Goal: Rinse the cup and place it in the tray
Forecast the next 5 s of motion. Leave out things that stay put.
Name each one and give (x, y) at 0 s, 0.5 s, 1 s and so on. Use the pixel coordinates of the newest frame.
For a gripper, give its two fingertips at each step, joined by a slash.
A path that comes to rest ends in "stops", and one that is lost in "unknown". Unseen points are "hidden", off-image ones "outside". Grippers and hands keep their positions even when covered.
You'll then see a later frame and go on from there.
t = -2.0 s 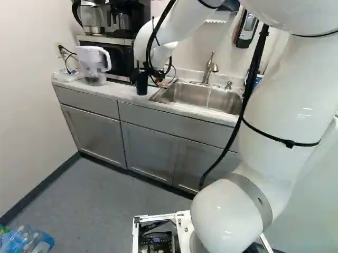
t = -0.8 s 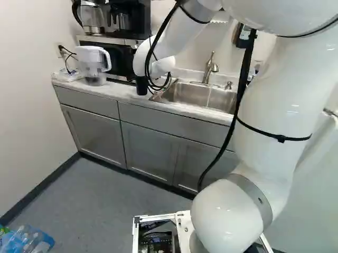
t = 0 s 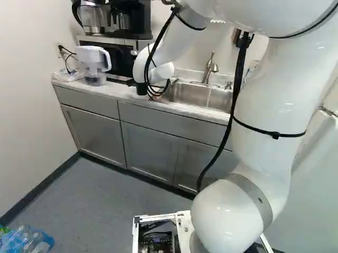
dark cup: (142, 84) (140, 84) (141, 81) (144, 75) (150, 71) (157, 68) (164, 68) (172, 68) (179, 69) (186, 73) (190, 79)
black robot gripper: (128, 82)/(153, 84) (133, 82)/(148, 83) (134, 78)/(149, 80) (137, 73)/(152, 74) (143, 68)/(158, 70) (150, 66)/(165, 67) (158, 65)/(172, 67) (165, 66)/(179, 67) (172, 67)/(186, 68) (179, 71)/(193, 73) (183, 76)/(198, 78)

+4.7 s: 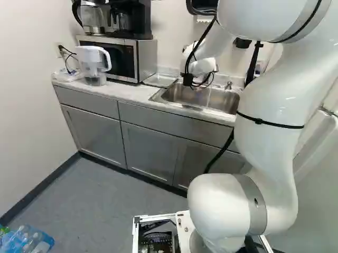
dark cup: (189, 76) (191, 81) (194, 86) (197, 87) (201, 87) (204, 91) (207, 92) stops
black robot gripper: (182, 73)/(196, 75) (185, 78)/(199, 80) (187, 83)/(202, 85) (191, 85)/(205, 87) (194, 85)/(208, 87) (197, 87)/(211, 90) (200, 88)/(214, 91) stops

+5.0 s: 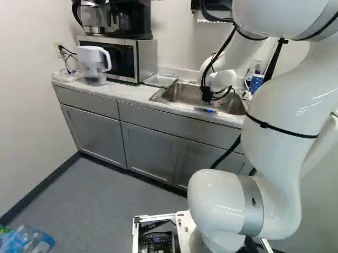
dark cup: (208, 92) (208, 92) (208, 92) (208, 92) (208, 92) (208, 92) (208, 92) (206, 90) (202, 86) (197, 83) (194, 80)
black robot gripper: (201, 88)/(215, 91) (201, 88)/(215, 91) (201, 88)/(215, 91) (201, 88)/(215, 91) (201, 88)/(215, 91) (201, 88)/(215, 91) (201, 88)/(215, 91) (199, 87)/(214, 89) (195, 83)/(209, 86) (190, 80)/(204, 82) (187, 77)/(201, 79)

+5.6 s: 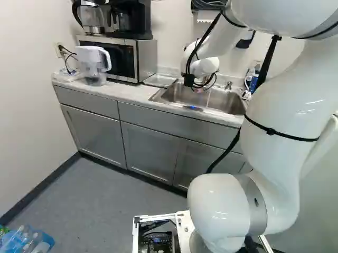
dark cup: (190, 76) (190, 72) (191, 69) (191, 68) (192, 67) stops
black robot gripper: (183, 73)/(198, 76) (184, 68)/(198, 71) (184, 66)/(199, 69) (185, 64)/(199, 67) (185, 62)/(200, 66) (186, 61)/(199, 67) (189, 59)/(198, 69) (191, 59)/(197, 71) (193, 58)/(195, 72) (196, 58)/(193, 72) (199, 59)/(191, 72)

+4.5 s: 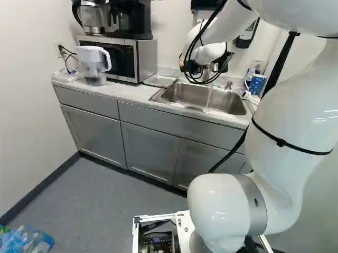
black robot gripper: (196, 58)/(193, 72) (199, 59)/(191, 72) (200, 61)/(190, 71) (201, 62)/(190, 70) (200, 61)/(190, 71) (199, 60)/(191, 71) (196, 59)/(193, 71) (194, 58)/(195, 72) (192, 58)/(197, 71) (189, 59)/(198, 69) (187, 60)/(199, 68)

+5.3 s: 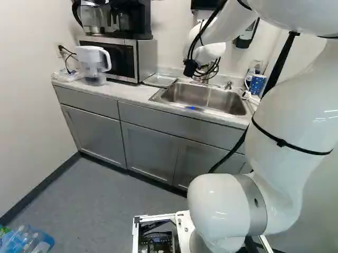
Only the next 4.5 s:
dark cup: (192, 67) (192, 67) (192, 67) (186, 66) (178, 64) (171, 64) (165, 68) (164, 72) (163, 76) (163, 76)
black robot gripper: (185, 62)/(200, 66) (185, 63)/(200, 65) (185, 63)/(200, 65) (179, 62)/(193, 64) (172, 60)/(186, 63) (165, 60)/(178, 63) (159, 64)/(172, 66) (157, 69)/(170, 71) (156, 72)/(171, 74) (153, 71)/(174, 74)

